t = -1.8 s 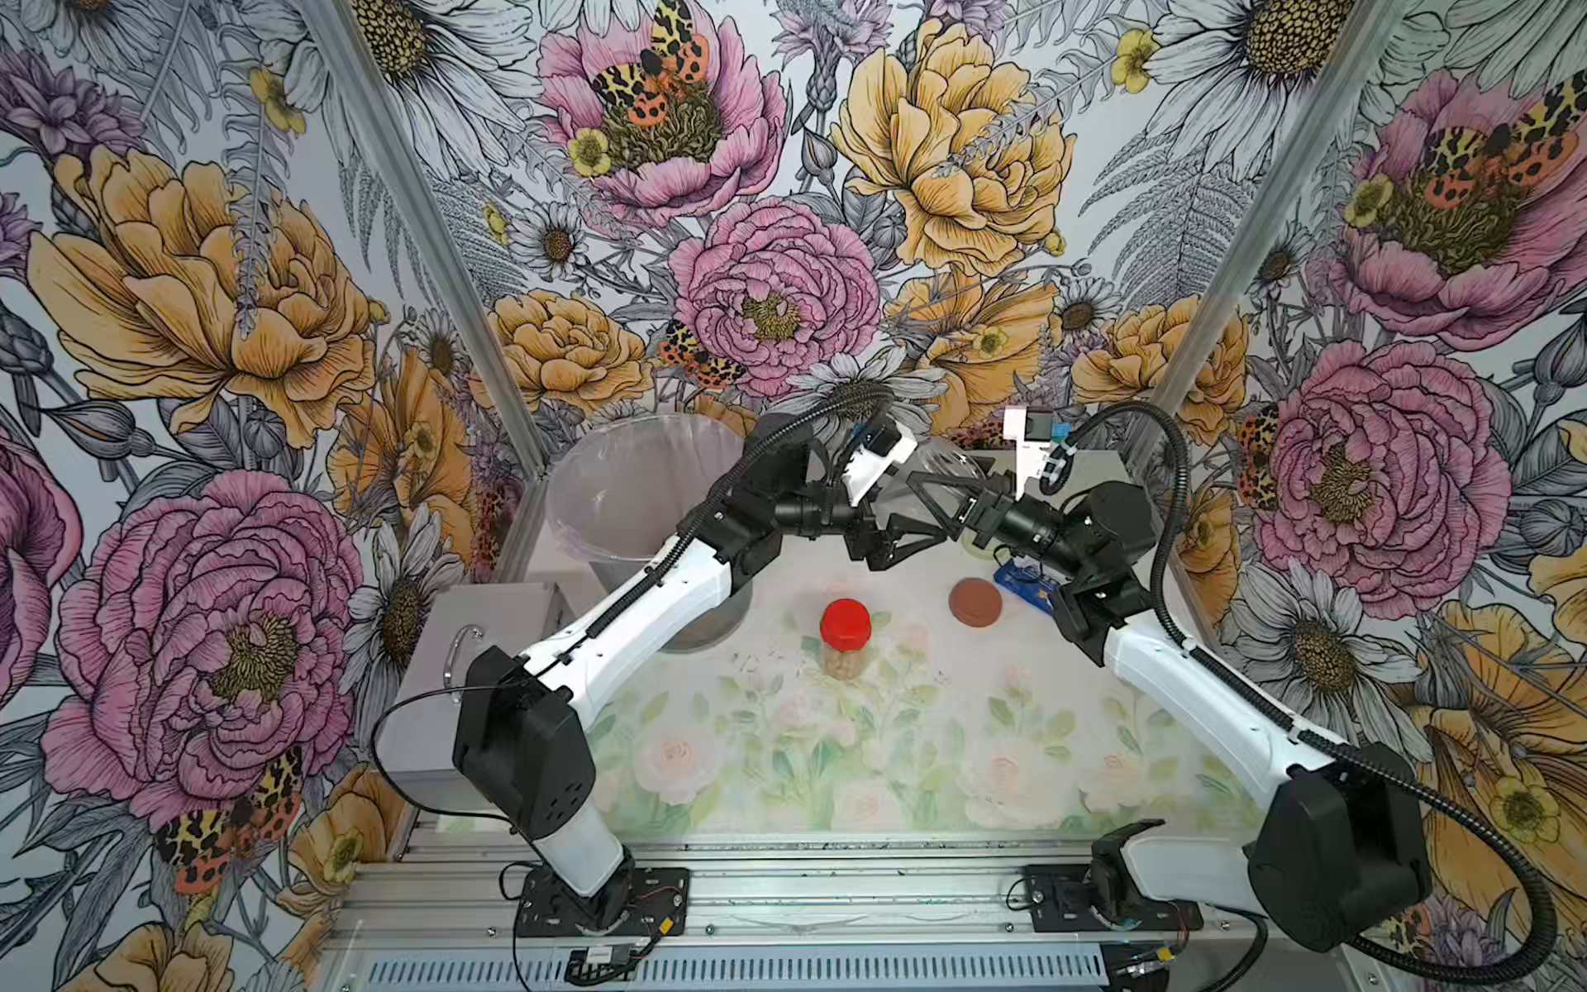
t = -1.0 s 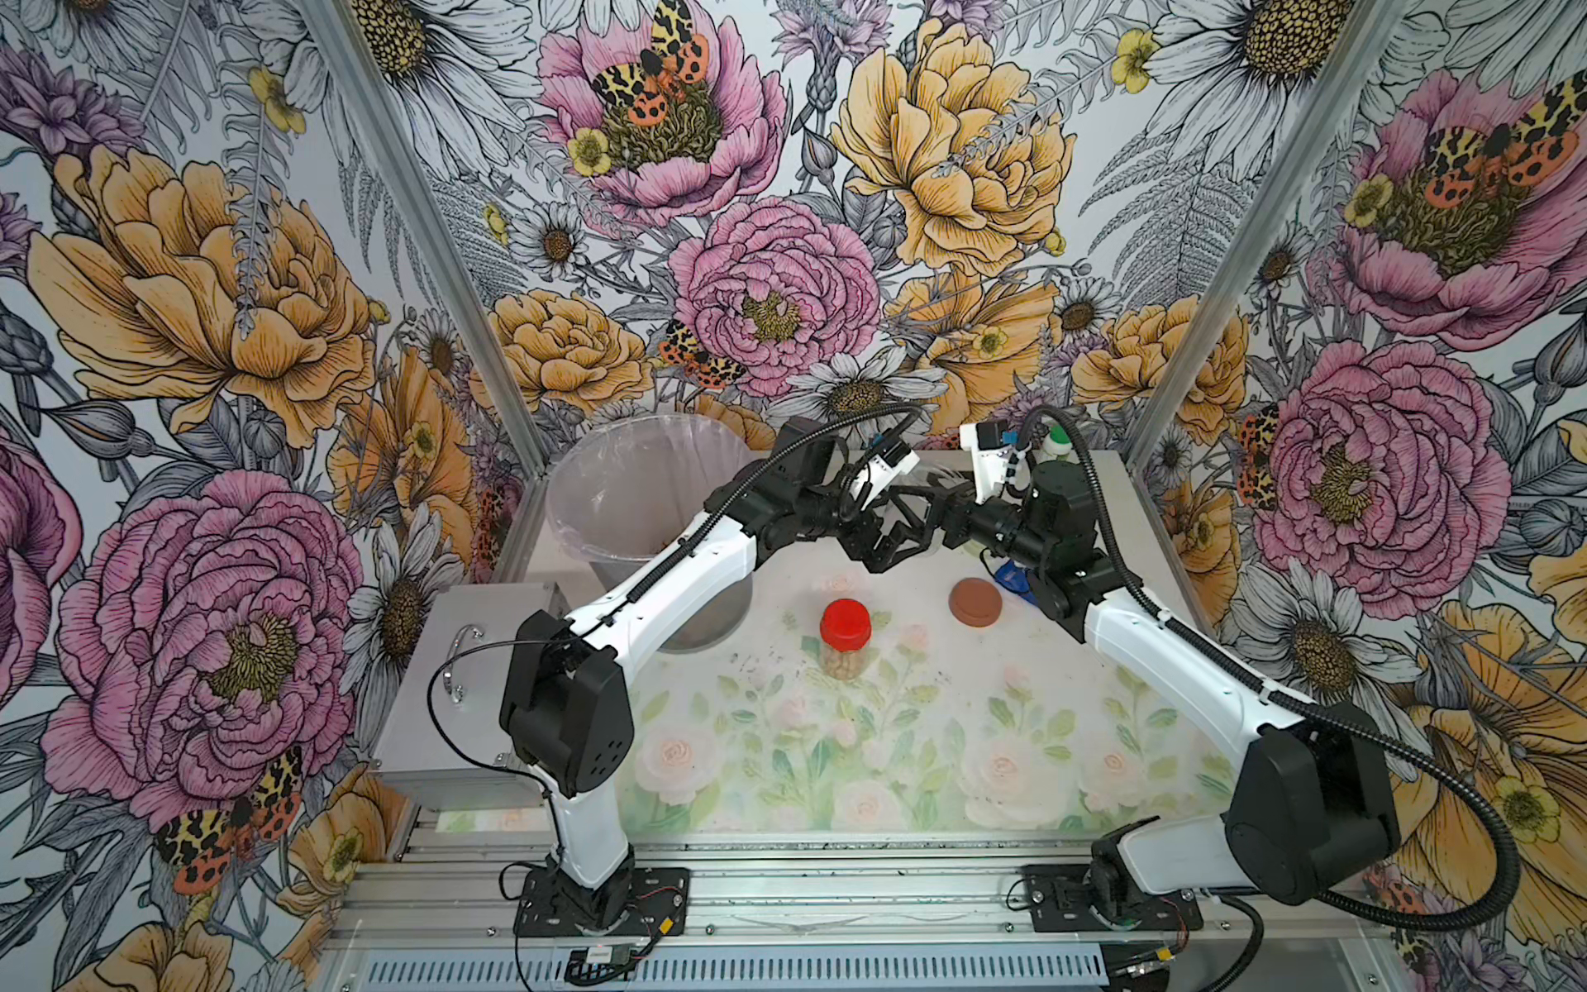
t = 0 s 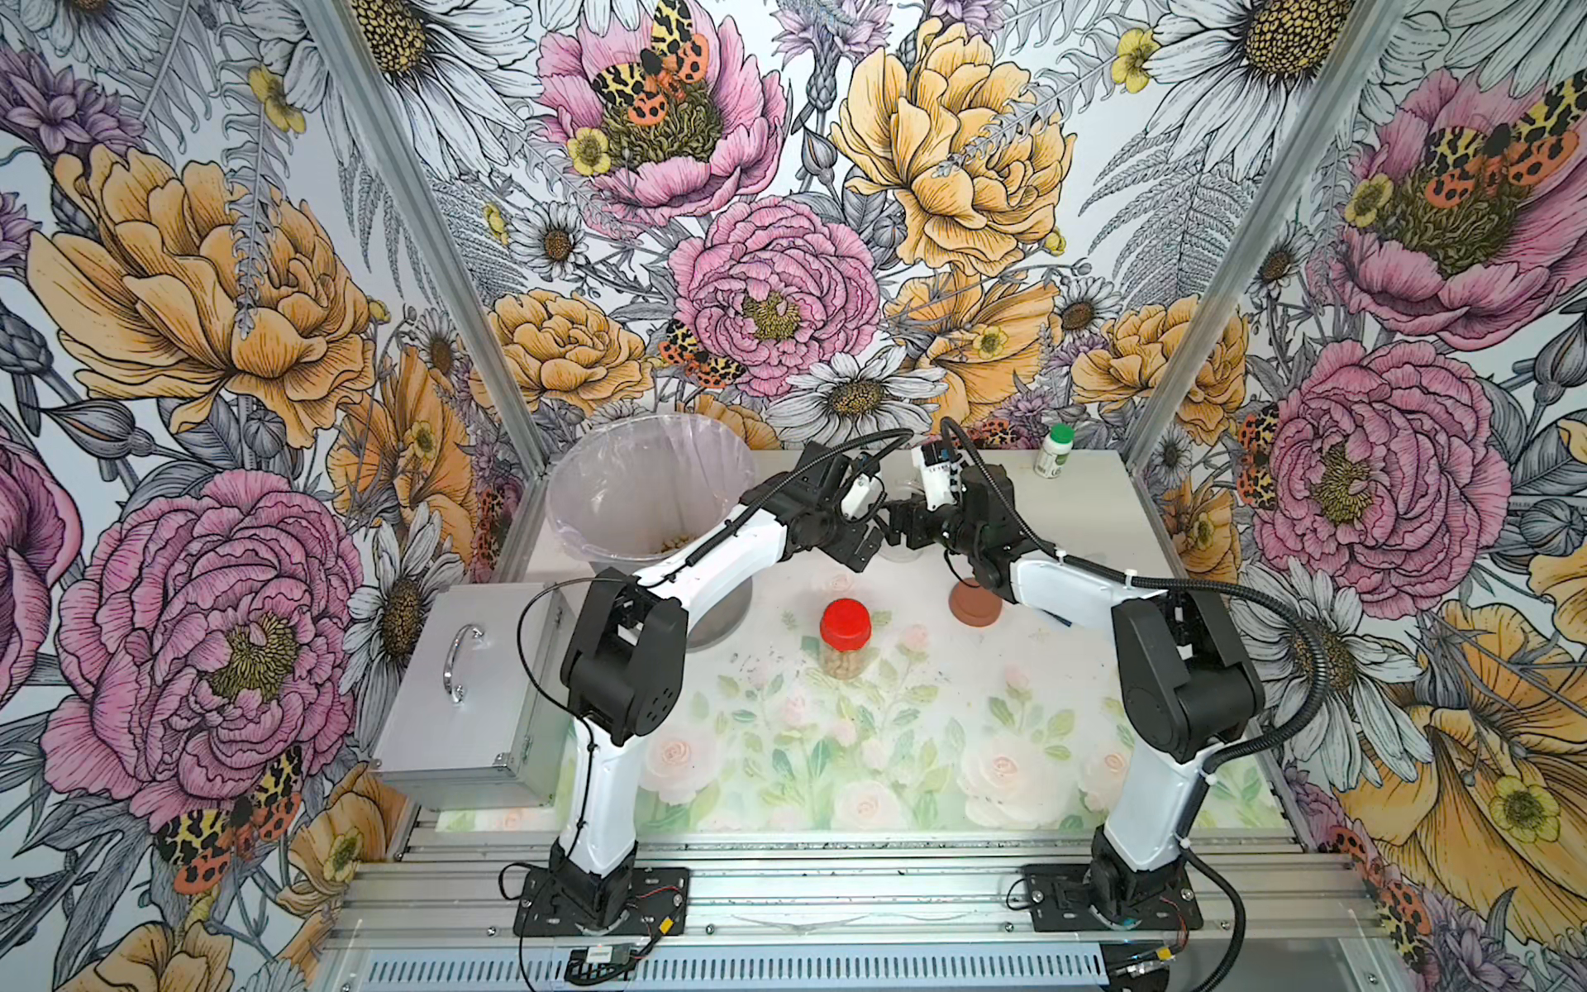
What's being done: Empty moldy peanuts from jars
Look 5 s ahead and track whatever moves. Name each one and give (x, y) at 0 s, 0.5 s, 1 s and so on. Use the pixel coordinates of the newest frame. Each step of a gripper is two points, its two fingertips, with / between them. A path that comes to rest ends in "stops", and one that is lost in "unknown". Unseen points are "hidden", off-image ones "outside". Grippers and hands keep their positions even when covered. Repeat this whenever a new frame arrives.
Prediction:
empty clear jar: (898, 521) (882, 522) (869, 523) (864, 522) (864, 531) (872, 554) (884, 576) (899, 579) stops
robot's left gripper: (829, 517)/(876, 548) (797, 502)/(847, 527) (786, 496)/(838, 519) (786, 494)/(839, 516) (784, 490)/(837, 511) (786, 491)/(839, 511) (786, 491)/(839, 511) (786, 490)/(840, 510) (790, 489)/(844, 510) (802, 484)/(855, 508) (816, 446)/(874, 477)
robot's right gripper: (870, 507)/(909, 497) (856, 527)/(893, 515) (841, 512)/(878, 497) (837, 508)/(875, 495) (837, 523)/(877, 510) (847, 545)/(889, 533) (860, 572)/(905, 561) (876, 567)/(923, 560) (877, 597)/(927, 585) (891, 596)/(942, 584) (896, 621)/(948, 600)

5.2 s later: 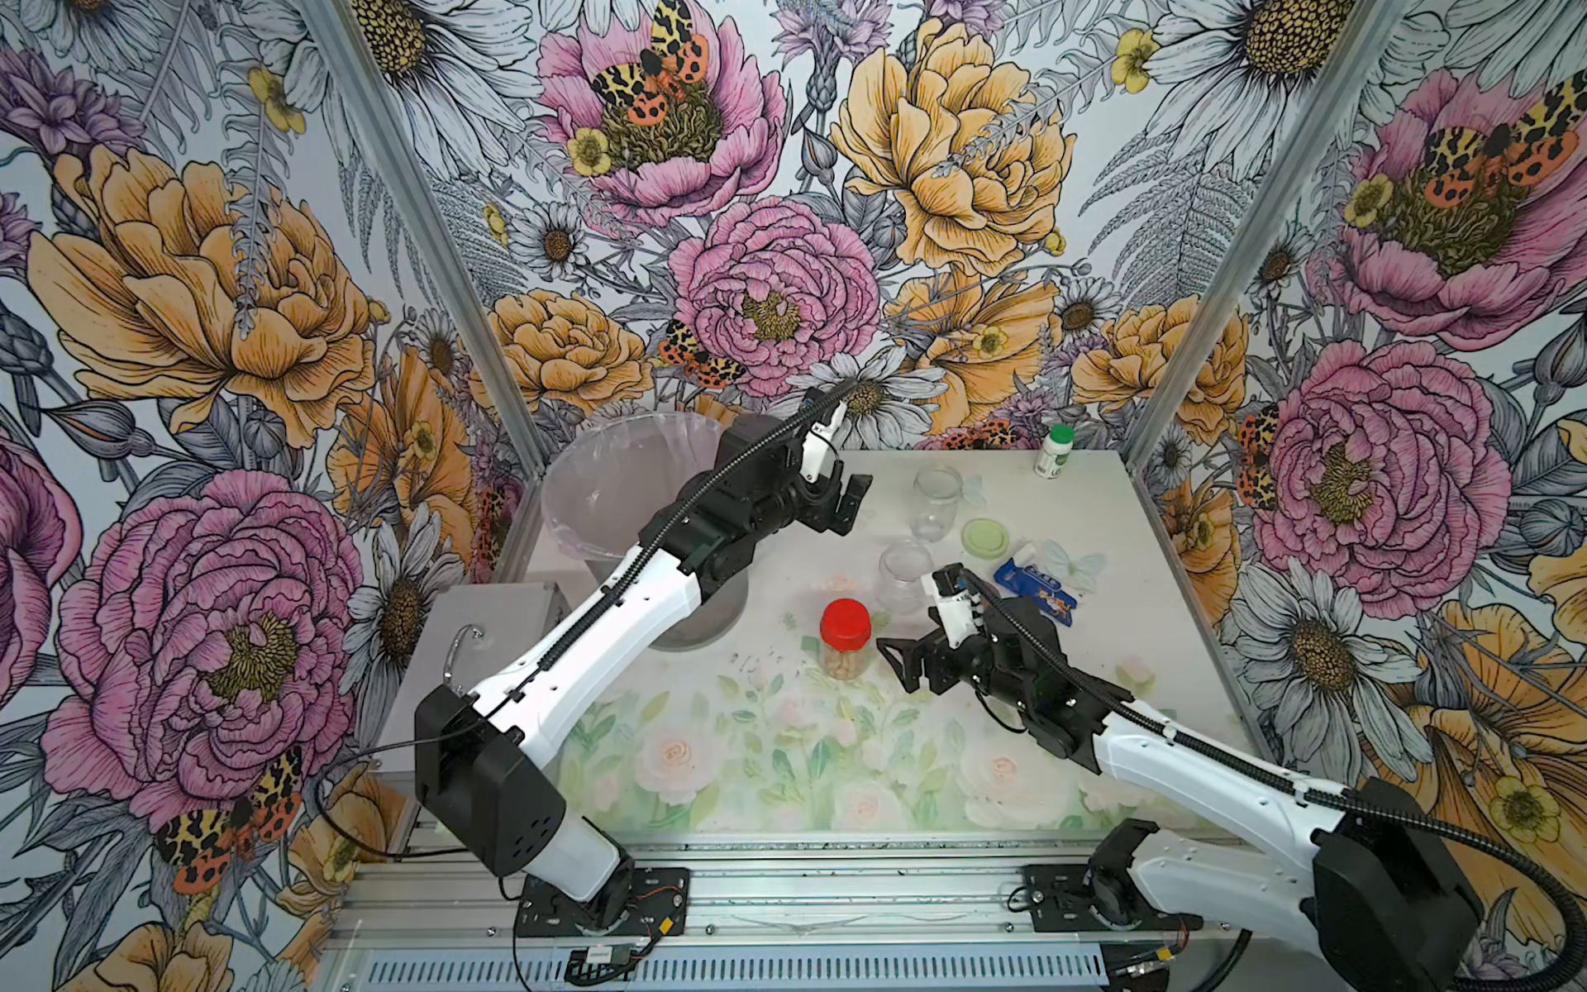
clear peanut jar for the red lid: (846, 642) (846, 642) (843, 642) (845, 634) (860, 608) (895, 548) (898, 538) (883, 528) (878, 526) (875, 523) (853, 526)
red lid: (846, 622) (846, 622) (843, 622) (849, 611) (869, 582) (910, 516) (915, 503) (905, 494) (900, 494) (900, 491) (875, 491)
robot's left gripper: (806, 449)/(869, 482) (783, 482)/(846, 512) (762, 476)/(827, 502) (751, 484)/(815, 508) (754, 481)/(818, 511) (801, 488)/(855, 528) (830, 503)/(875, 548) (861, 521)/(894, 571) (868, 527)/(898, 572) (870, 529)/(895, 568) (831, 519)/(864, 557)
robot's right gripper: (878, 643)/(926, 615) (828, 642)/(876, 610) (818, 645)/(864, 616) (822, 634)/(857, 613) (838, 601)/(873, 583) (872, 541)/(908, 526) (876, 528)/(909, 513) (868, 519)/(898, 505) (864, 516)/(892, 503) (864, 513)/(892, 502) (918, 489)/(957, 483)

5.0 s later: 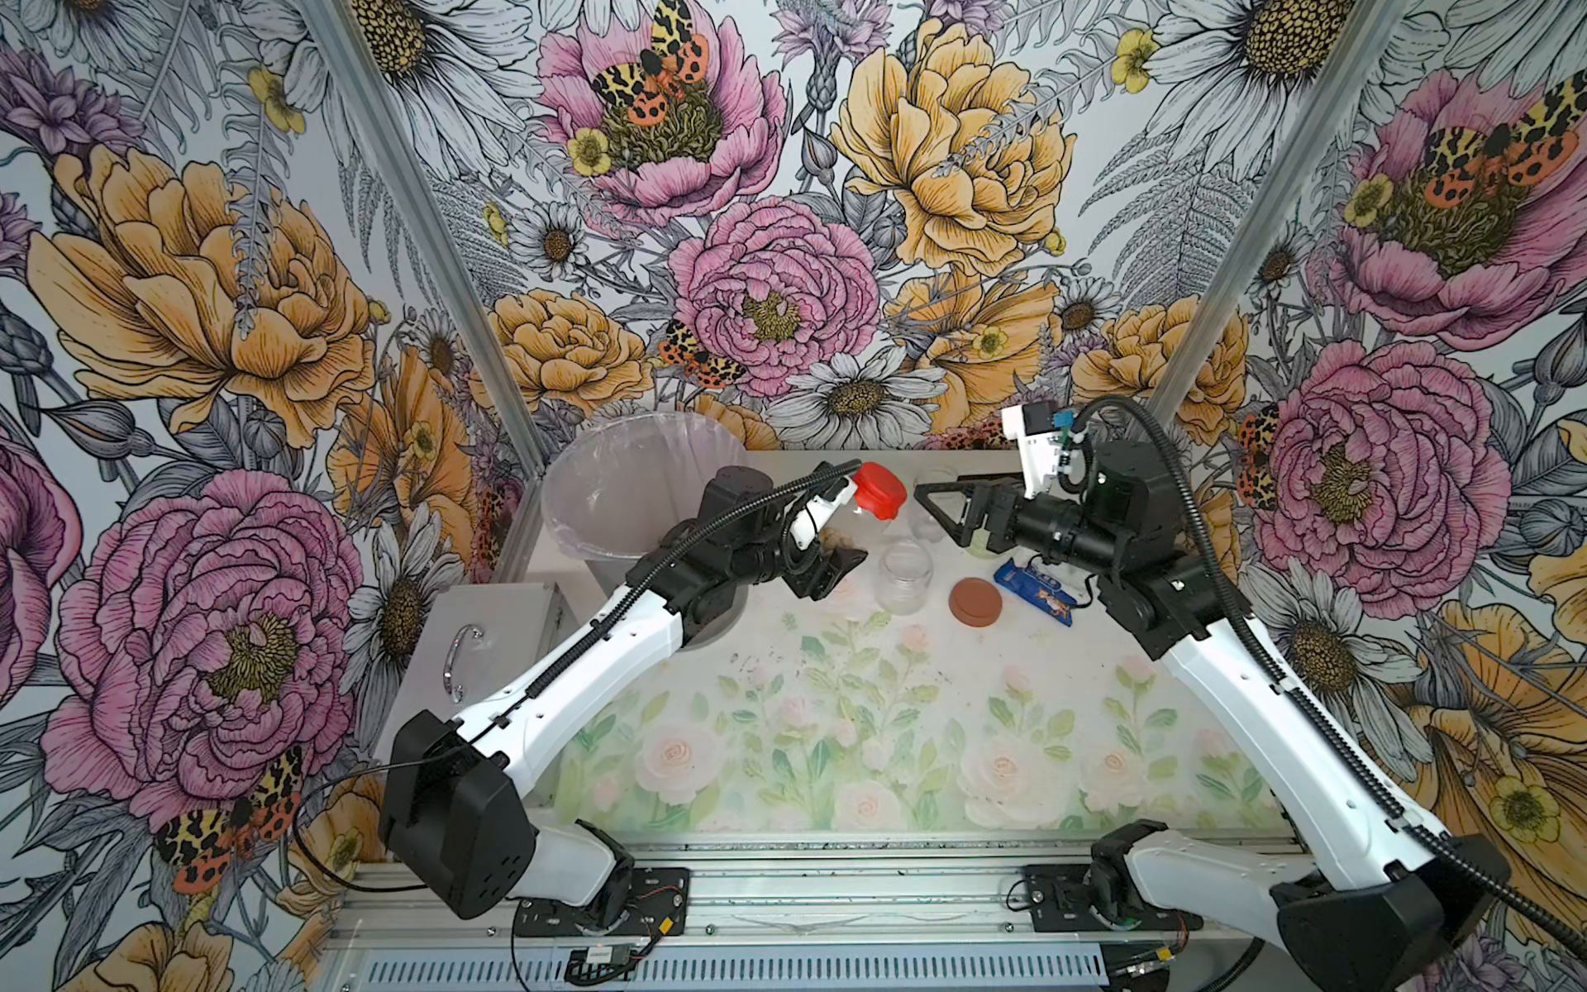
clear peanut jar for the red lid: (853, 526) (863, 536) (865, 538) (863, 558) (860, 583) (859, 592) (863, 566) (865, 547) (865, 544) (860, 551) (849, 573)
red lid: (875, 491) (894, 506) (900, 508) (899, 530) (896, 557) (895, 567) (896, 538) (898, 518) (898, 515) (893, 522) (883, 547)
robot's left gripper: (831, 519)/(864, 557) (834, 522)/(869, 565) (833, 517)/(868, 560) (835, 518)/(869, 562) (845, 566)/(870, 611) (850, 595)/(871, 639) (843, 555)/(869, 601) (835, 529)/(869, 574) (836, 527)/(870, 572) (839, 529)/(873, 574) (836, 577)/(857, 620)
robot's right gripper: (918, 489)/(957, 483) (923, 486)/(944, 508) (899, 486)/(923, 506) (883, 500)/(904, 512) (880, 554)/(889, 539) (888, 590)/(889, 562) (918, 571)/(934, 542) (916, 474)/(945, 487) (881, 489)/(915, 503) (873, 504)/(898, 506) (865, 565)/(867, 537)

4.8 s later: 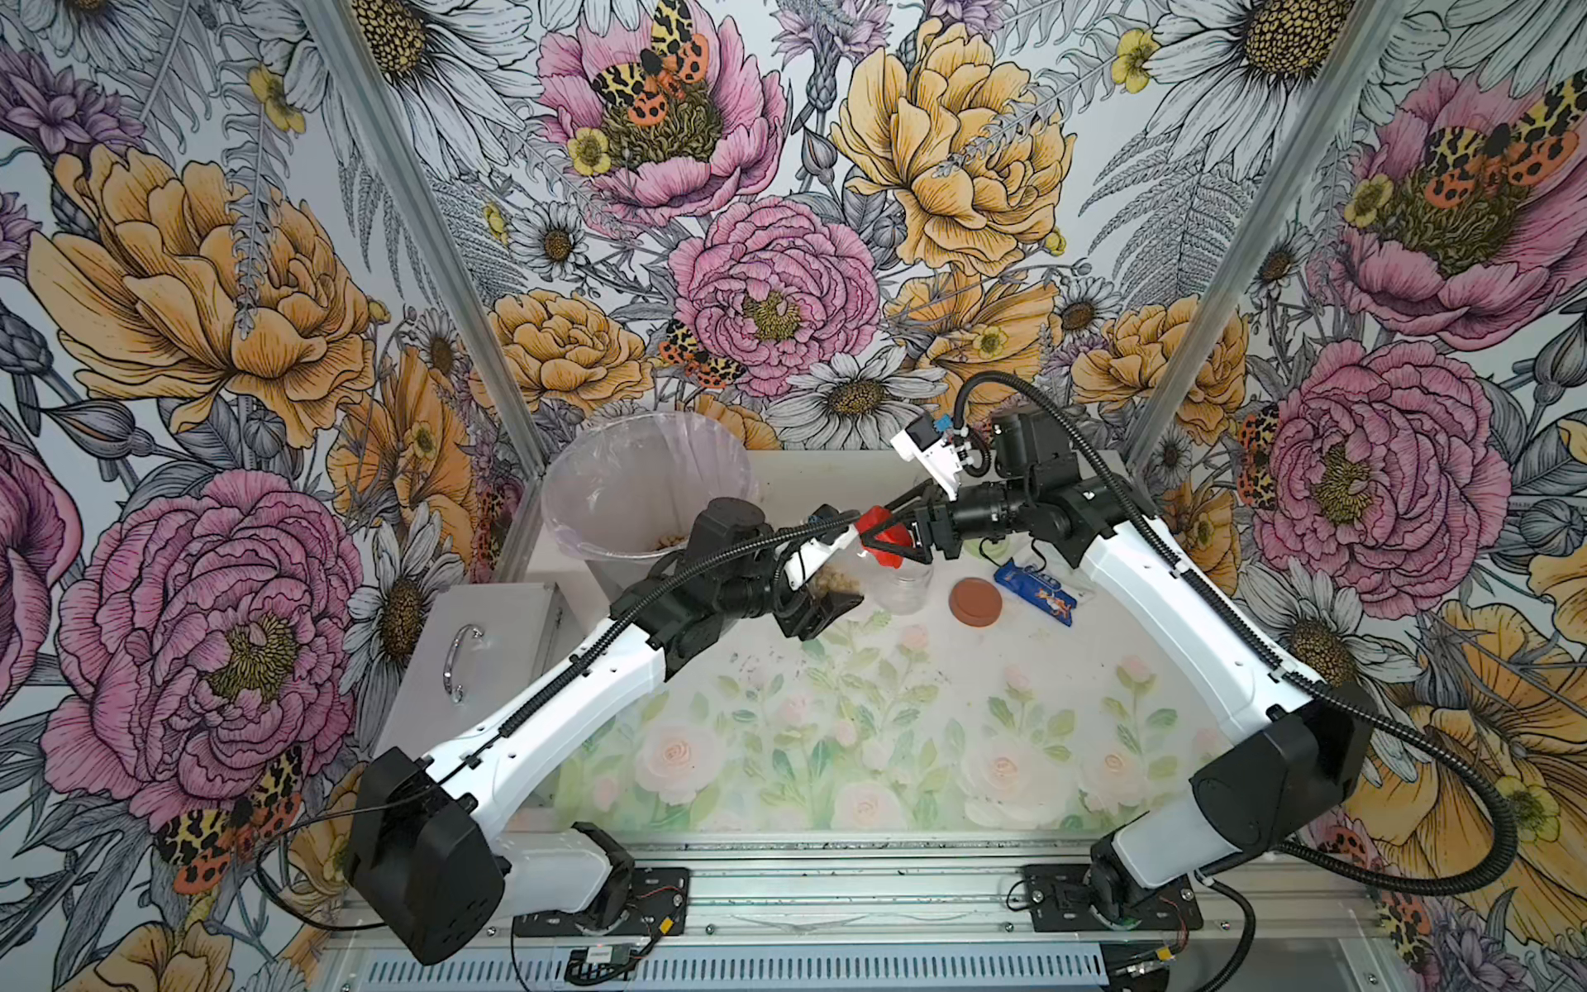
robot's left gripper: (832, 555)/(860, 599) (836, 588)/(856, 630) (837, 562)/(858, 606) (826, 544)/(858, 588) (816, 535)/(851, 579) (819, 535)/(853, 579) (823, 532)/(856, 576) (825, 550)/(851, 596) (819, 575)/(840, 621) (824, 568)/(844, 614) (811, 555)/(836, 598)
robot's right gripper: (862, 541)/(875, 522) (868, 579)/(865, 547) (874, 590)/(876, 550) (911, 525)/(935, 510) (885, 492)/(921, 496) (865, 501)/(902, 505) (864, 507)/(891, 509) (867, 540)/(877, 518) (876, 578)/(876, 544) (882, 570)/(881, 535) (892, 549)/(891, 510)

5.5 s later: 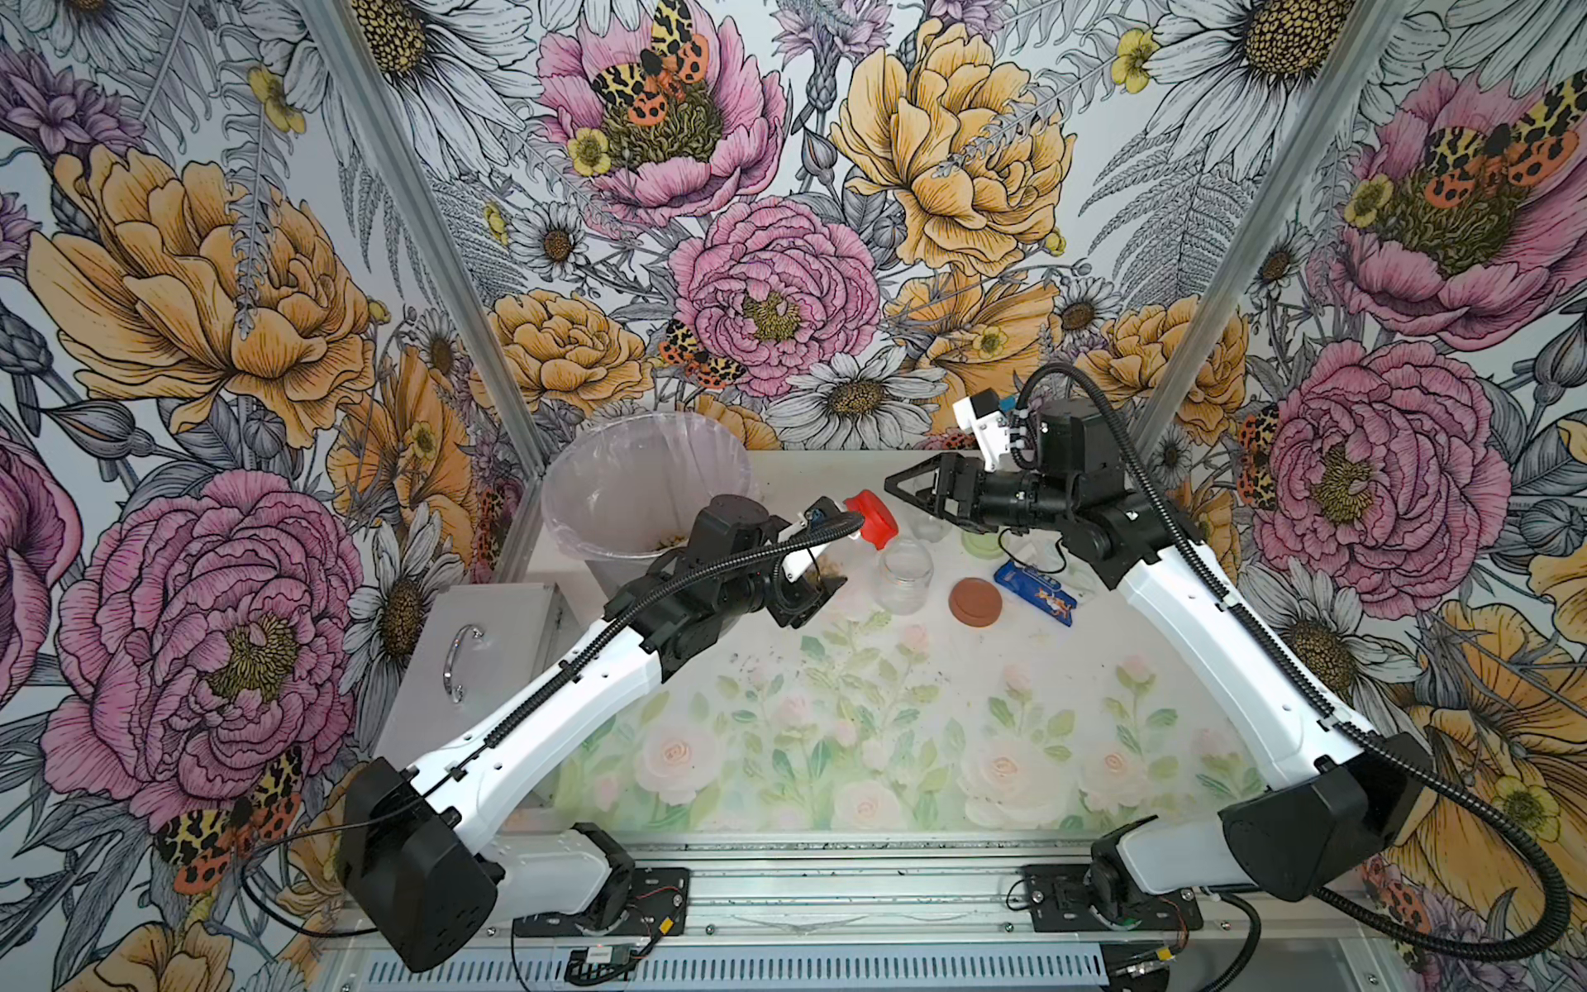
clear peanut jar for the red lid: (836, 548) (834, 547) (832, 546) (830, 546) (828, 550) (827, 554) (824, 557) (822, 555) (819, 541) (804, 518) (767, 493)
red lid: (870, 518) (869, 517) (867, 515) (865, 514) (865, 519) (865, 524) (868, 527) (881, 521) (934, 562) (977, 622) (994, 661)
robot's left gripper: (808, 537)/(841, 581) (804, 533)/(838, 575) (804, 532)/(838, 574) (804, 532)/(838, 574) (803, 532)/(837, 574) (806, 539)/(836, 583) (815, 557)/(839, 601) (814, 555)/(838, 599) (800, 539)/(828, 581) (789, 519)/(821, 561) (739, 485)/(777, 529)
robot's right gripper: (889, 482)/(917, 497) (872, 479)/(903, 498) (856, 490)/(888, 508) (853, 495)/(882, 510) (851, 502)/(874, 511) (852, 512)/(864, 502) (868, 538)/(867, 516) (888, 529)/(885, 503) (916, 527)/(942, 519) (970, 628)/(1008, 637) (976, 652)/(1013, 663)

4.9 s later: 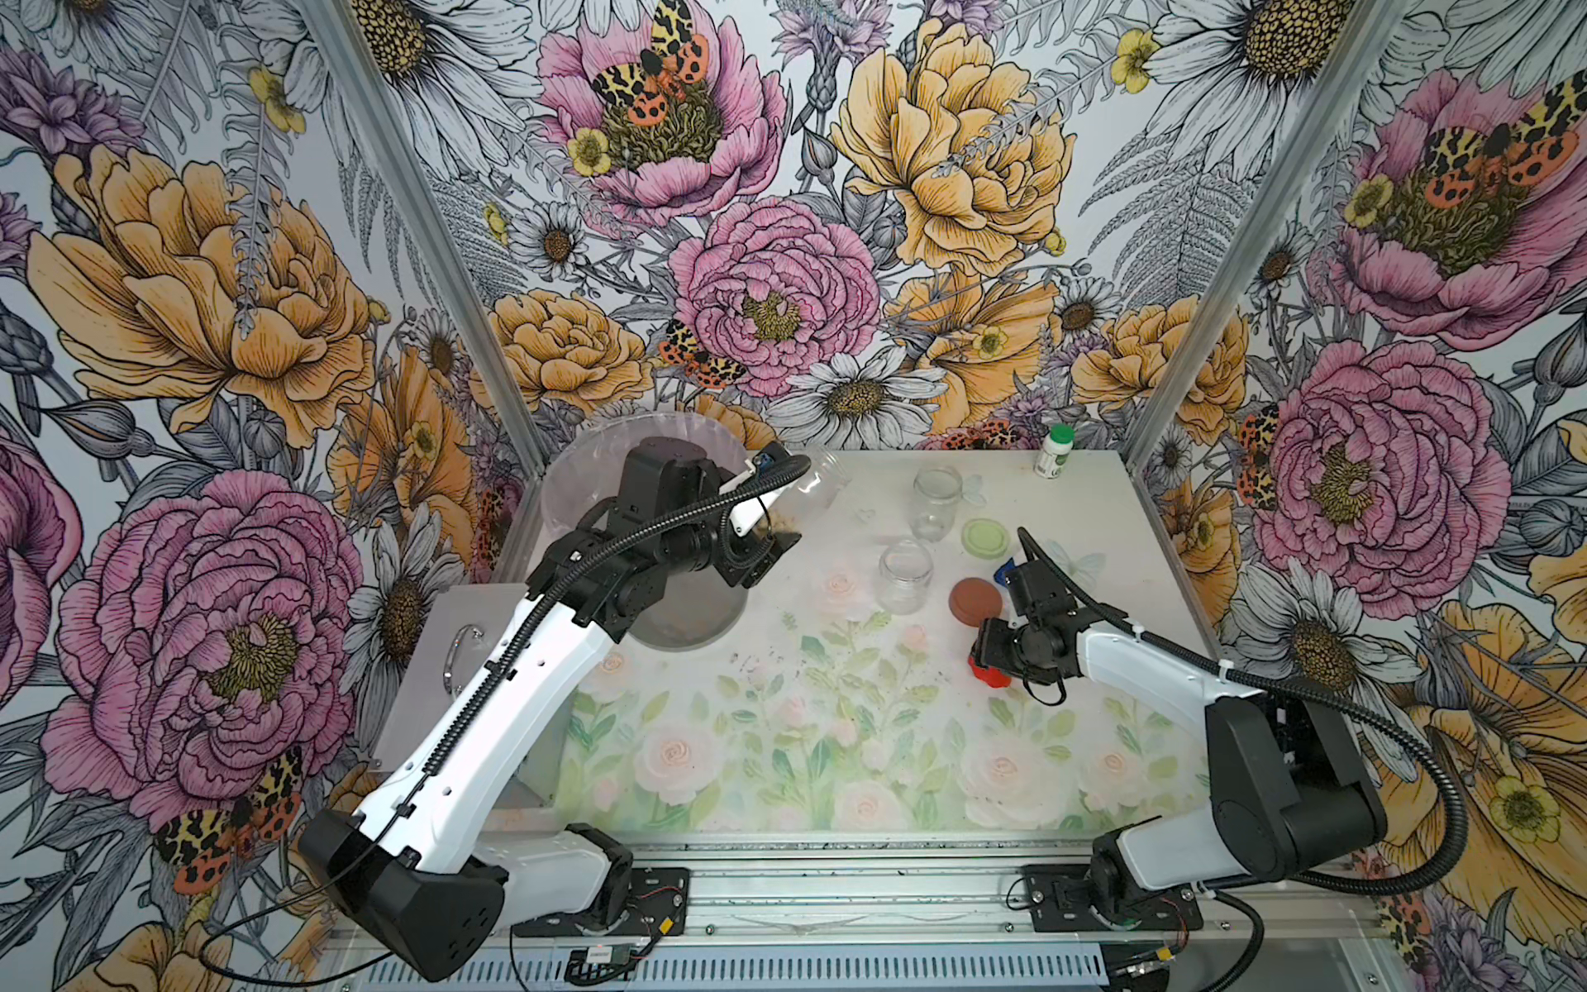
clear peanut jar for the red lid: (786, 498) (708, 475) (655, 461) (655, 467) (673, 481) (677, 486) (674, 458) (728, 463) (838, 511) (877, 532) (880, 533)
robot's left gripper: (757, 494)/(794, 538) (675, 481)/(718, 521) (591, 462)/(640, 502) (572, 467)/(600, 514) (606, 442)/(619, 493) (611, 445)/(620, 496) (591, 436)/(614, 488) (687, 453)/(728, 498) (837, 504)/(871, 549) (855, 526)/(887, 567) (860, 528)/(892, 569)
robot's right gripper: (975, 653)/(1013, 664) (973, 656)/(1021, 672) (977, 662)/(1032, 680) (981, 663)/(1036, 680) (985, 658)/(1039, 677) (986, 657)/(1040, 677) (987, 647)/(1039, 667) (967, 592)/(1015, 600) (960, 530)/(999, 525) (916, 517)/(951, 510) (897, 497)/(926, 494)

